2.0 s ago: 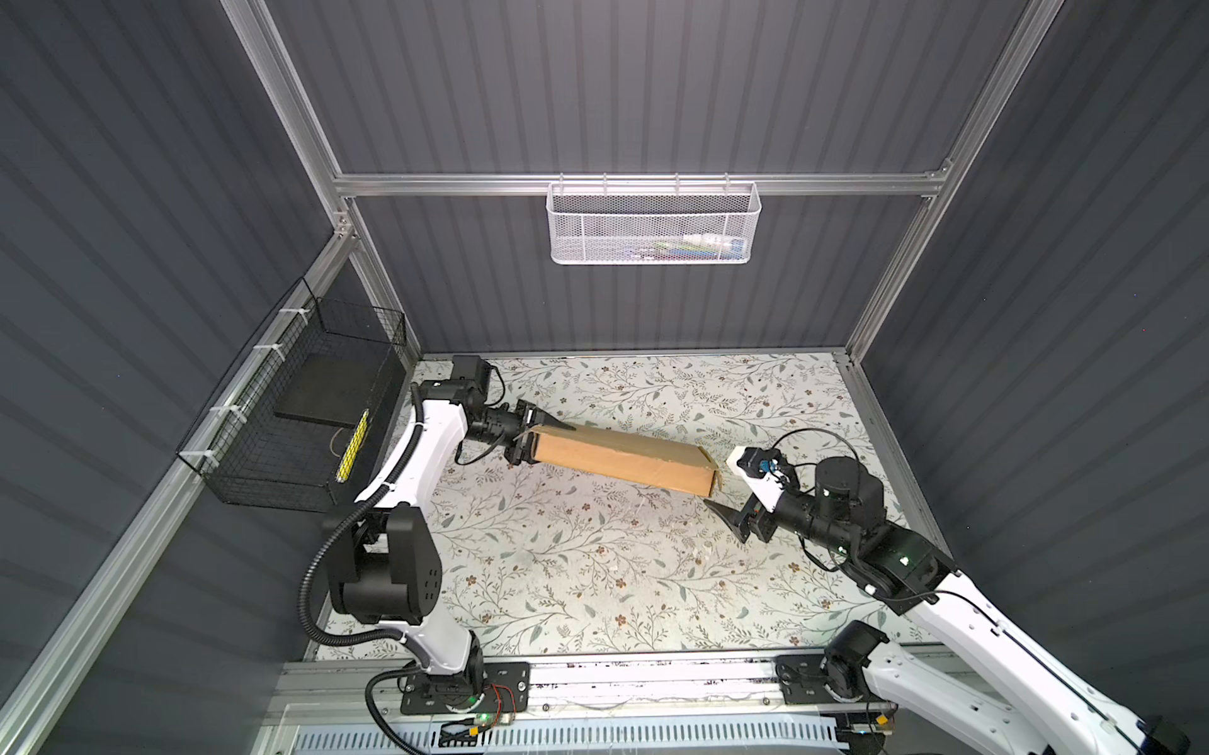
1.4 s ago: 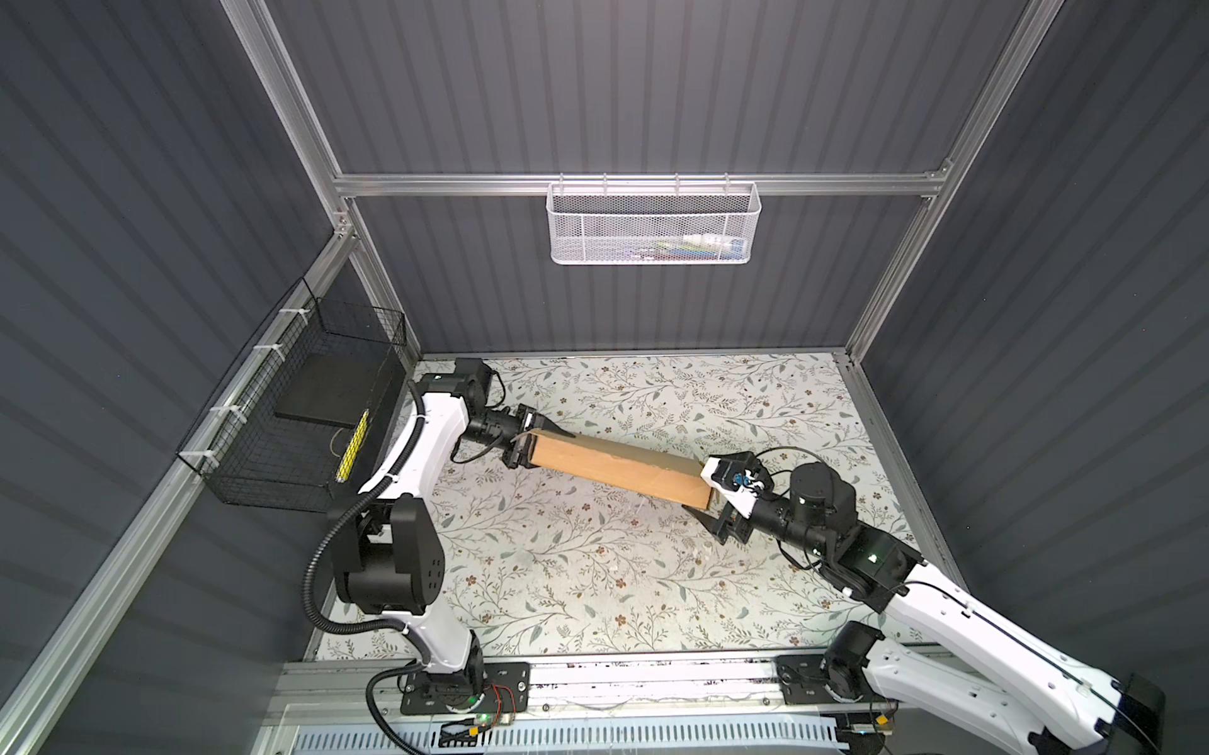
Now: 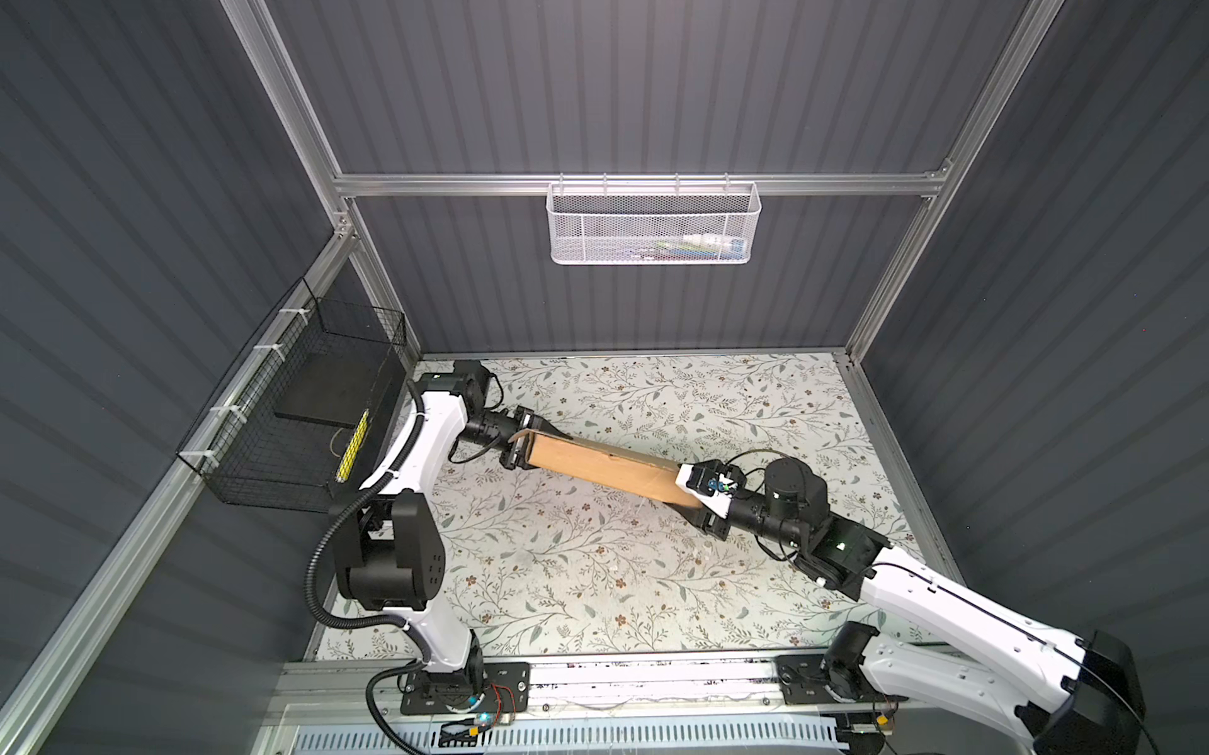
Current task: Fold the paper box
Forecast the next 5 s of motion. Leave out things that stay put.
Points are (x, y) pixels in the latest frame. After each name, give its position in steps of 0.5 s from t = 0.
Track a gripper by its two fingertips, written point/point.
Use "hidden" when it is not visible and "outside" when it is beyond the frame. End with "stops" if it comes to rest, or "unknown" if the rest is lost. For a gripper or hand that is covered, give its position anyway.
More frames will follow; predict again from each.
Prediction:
brown cardboard box: (616, 468) (616, 469) (618, 470) (620, 468) (638, 464) (642, 474) (643, 478) stops
robot's left gripper: (564, 463)/(572, 440) (565, 462)/(573, 437) (564, 462)/(573, 436) (552, 456)/(563, 429) (525, 448)/(537, 421) (500, 416)/(514, 391) (491, 405)/(507, 381) (506, 418)/(527, 406) (543, 422)/(564, 419) (557, 429)/(575, 431) (565, 430)/(575, 431)
robot's right gripper: (665, 501)/(678, 468) (667, 500)/(679, 469) (669, 502)/(680, 473) (671, 502)/(683, 475) (682, 505)/(697, 482) (679, 513)/(694, 491) stops

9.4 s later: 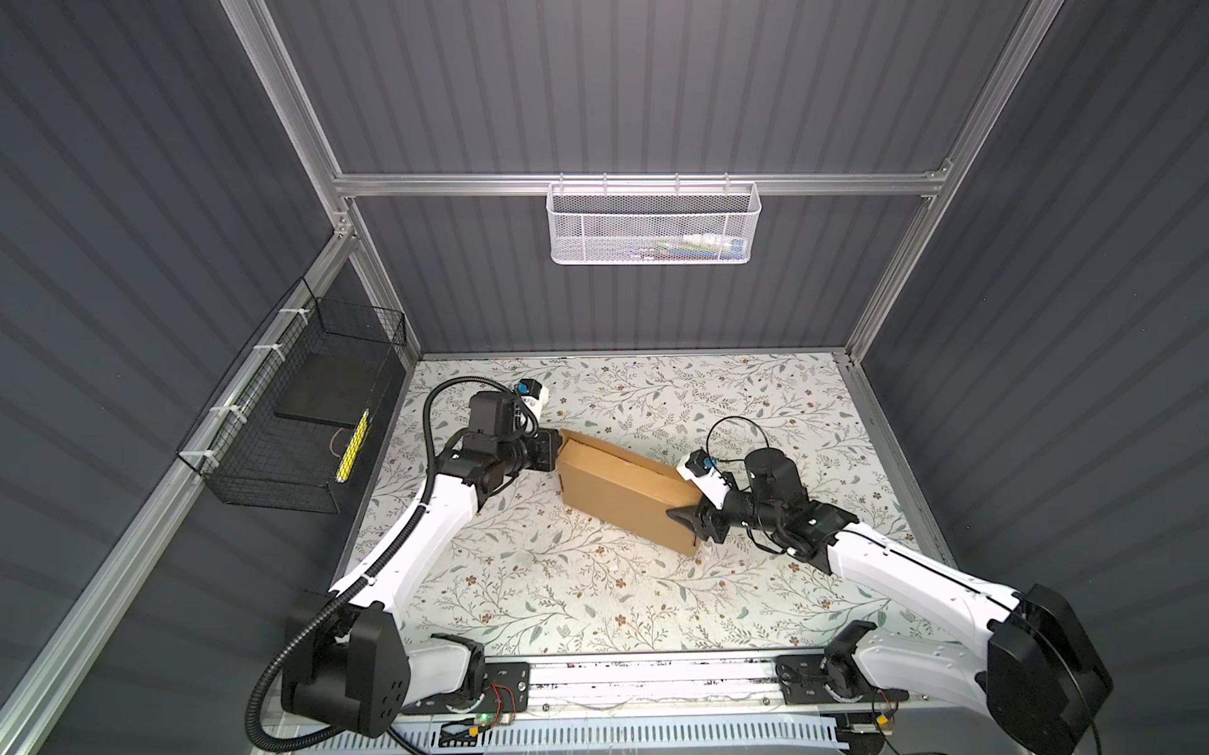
robot's right gripper: (668, 514)/(679, 491) (669, 509)/(684, 480) (678, 505)/(698, 473) (704, 504)/(727, 475) (714, 482)/(731, 467) (703, 490)/(718, 485) (704, 486)/(717, 485) stops

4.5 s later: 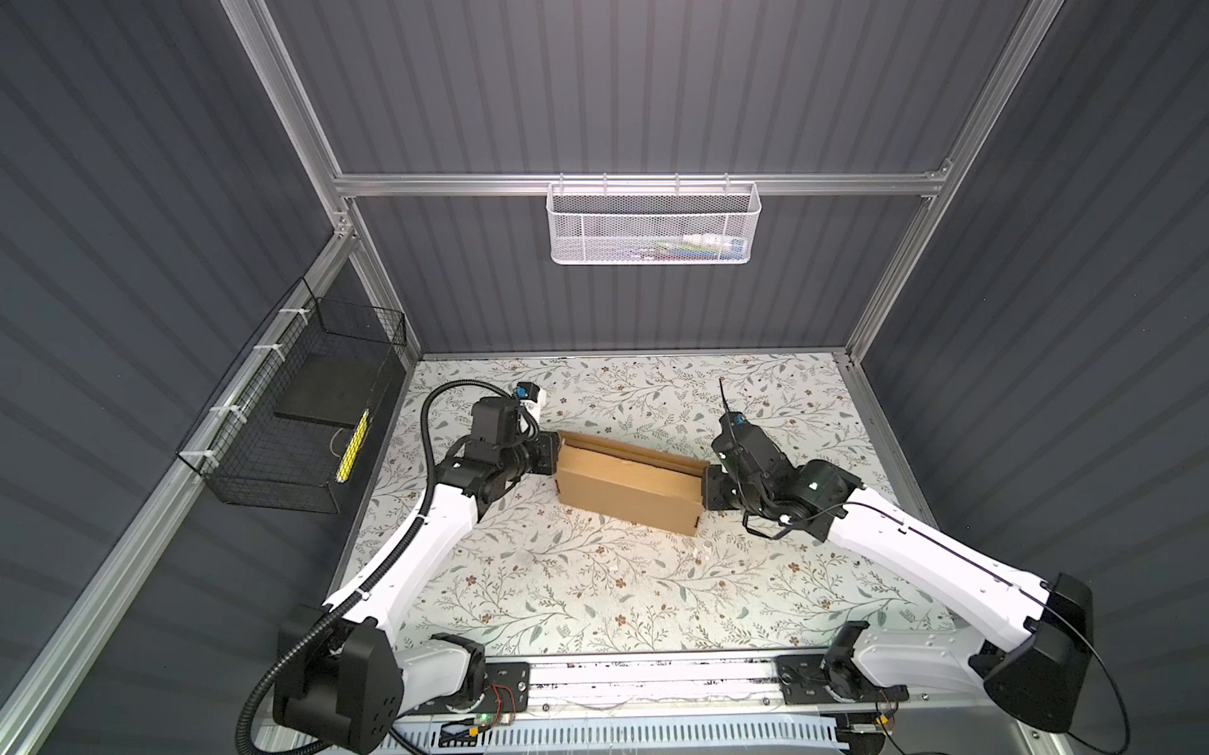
robot's right gripper: (702, 481)/(712, 481) (703, 481)/(709, 481) (702, 480)/(705, 480) (699, 480)/(702, 480) (698, 480)/(701, 480) (700, 483)/(702, 483) (690, 485)/(712, 482) (695, 474)/(724, 453) (688, 490)/(710, 444) (679, 491)/(695, 439) (676, 492)/(685, 447)

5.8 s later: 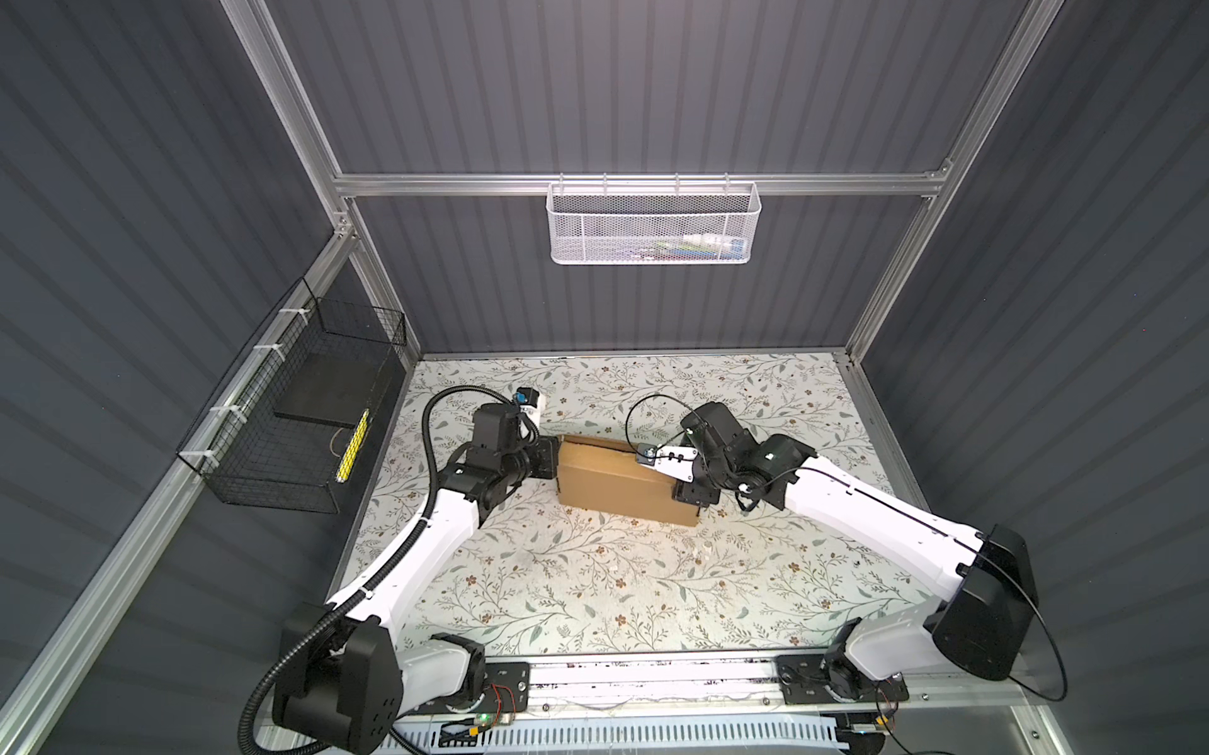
robot's left gripper: (558, 446)/(559, 446) (558, 446)/(559, 446) (554, 451)/(560, 451) (544, 454)/(559, 455) (534, 453)/(556, 453) (526, 439)/(548, 434) (539, 431)/(559, 424) (541, 437)/(560, 430) stops

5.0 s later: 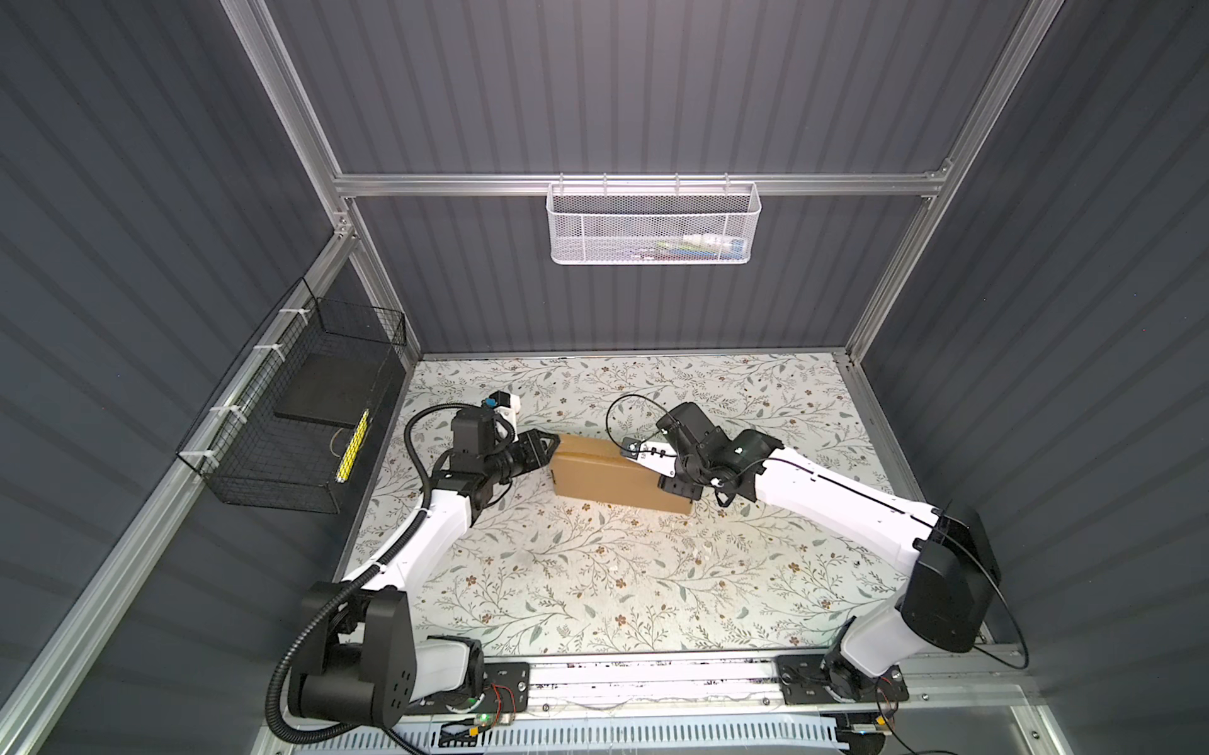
robot's right gripper: (665, 478)/(672, 451) (663, 477)/(675, 442) (661, 466)/(681, 427) (684, 449)/(711, 426) (693, 448)/(722, 440) (697, 454)/(722, 453) (694, 452)/(716, 454) (691, 457)/(711, 459) (688, 458)/(705, 460) stops

